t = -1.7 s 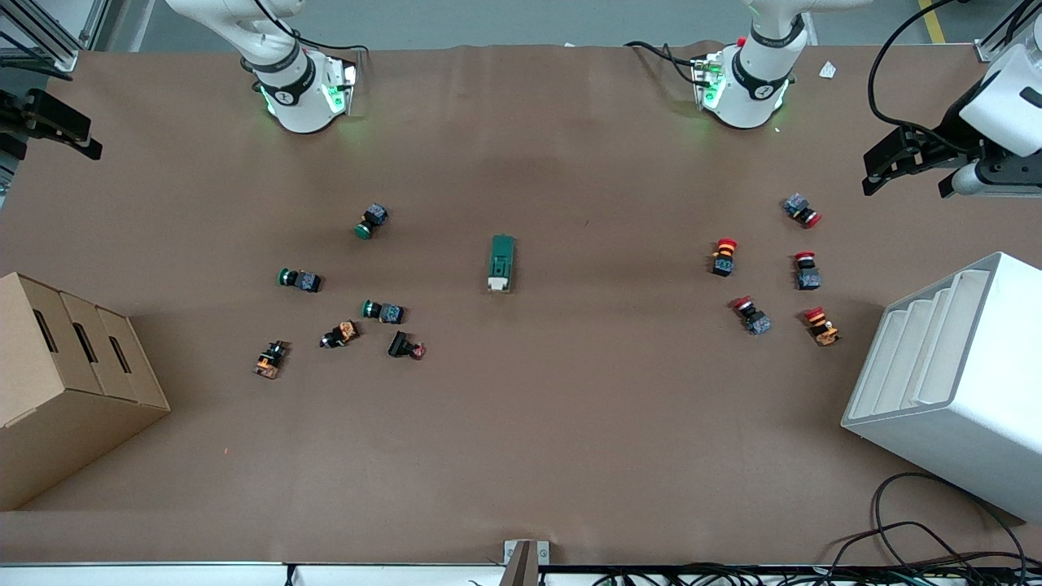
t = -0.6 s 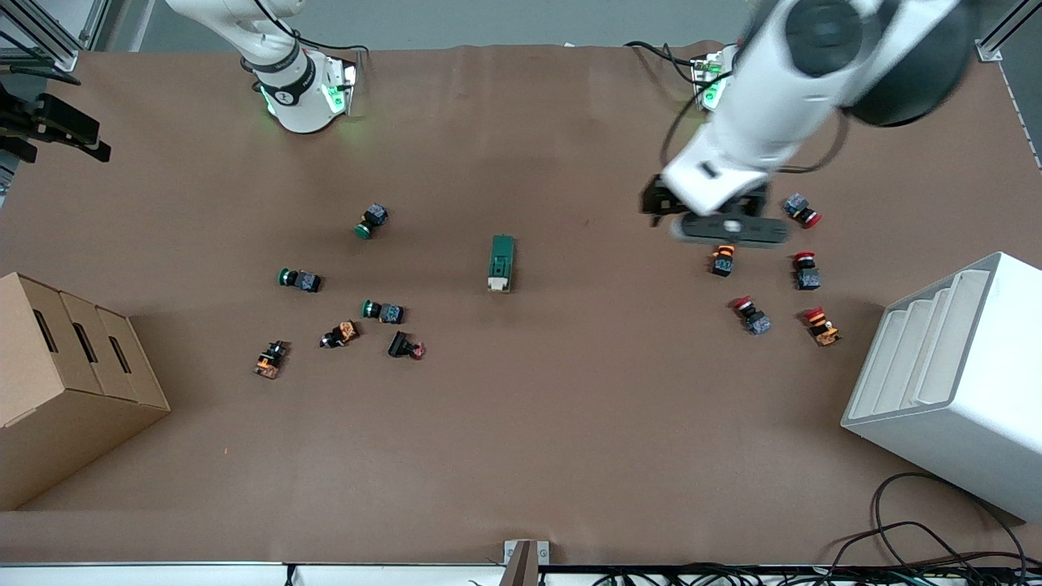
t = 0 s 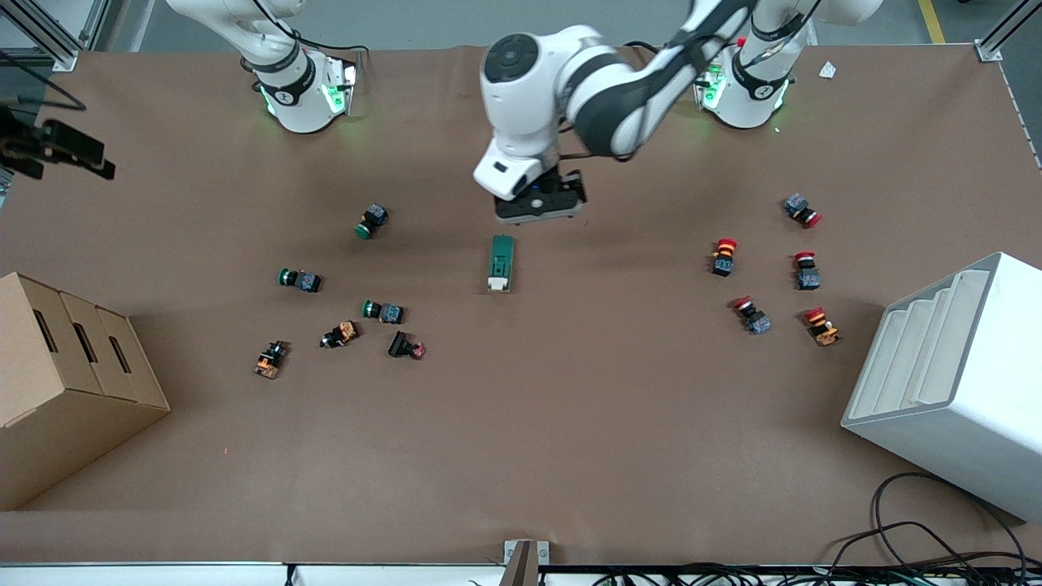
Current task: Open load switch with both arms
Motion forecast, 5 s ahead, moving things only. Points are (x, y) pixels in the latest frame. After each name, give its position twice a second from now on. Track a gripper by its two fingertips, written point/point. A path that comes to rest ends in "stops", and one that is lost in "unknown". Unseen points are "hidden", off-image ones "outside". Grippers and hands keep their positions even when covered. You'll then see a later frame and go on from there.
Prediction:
robot's left gripper: (521, 221)/(570, 214) (483, 225)/(525, 220) (485, 226)/(524, 224) (488, 230)/(526, 230) (486, 235)/(524, 236) stops
robot's right gripper: (44, 173)/(111, 172) (67, 222)/(127, 224) (151, 250)/(204, 270) (266, 258)/(302, 297) (393, 272)/(406, 319) (465, 277)/(466, 321) (492, 262)/(491, 303) (499, 244)/(499, 286) (498, 226)/(499, 269) (499, 209)/(504, 252) (496, 203)/(502, 244)

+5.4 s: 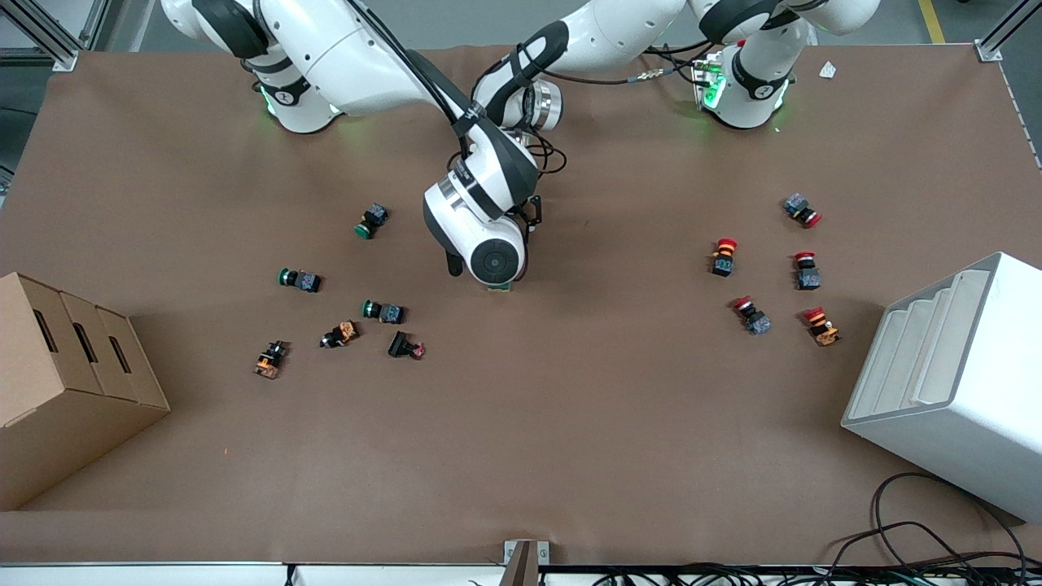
robot's left gripper: (487, 241)/(526, 243) (486, 240)/(524, 243) (485, 239)/(524, 238) (480, 232)/(523, 222) (550, 272)/(604, 252) (708, 311)/(769, 289) (840, 257)/(915, 251) (870, 203)/(941, 207) (857, 184)/(928, 189) (860, 184)/(931, 189) (866, 187)/(937, 192)
robot's right gripper: (496, 201)/(501, 242) (497, 202)/(502, 242) (459, 228)/(474, 269) (338, 274)/(376, 308) (198, 287)/(253, 301) (99, 282)/(159, 284) (61, 271)/(123, 273) (61, 253)/(124, 254) (65, 231)/(129, 233) (58, 203)/(124, 206) (48, 177)/(116, 179)

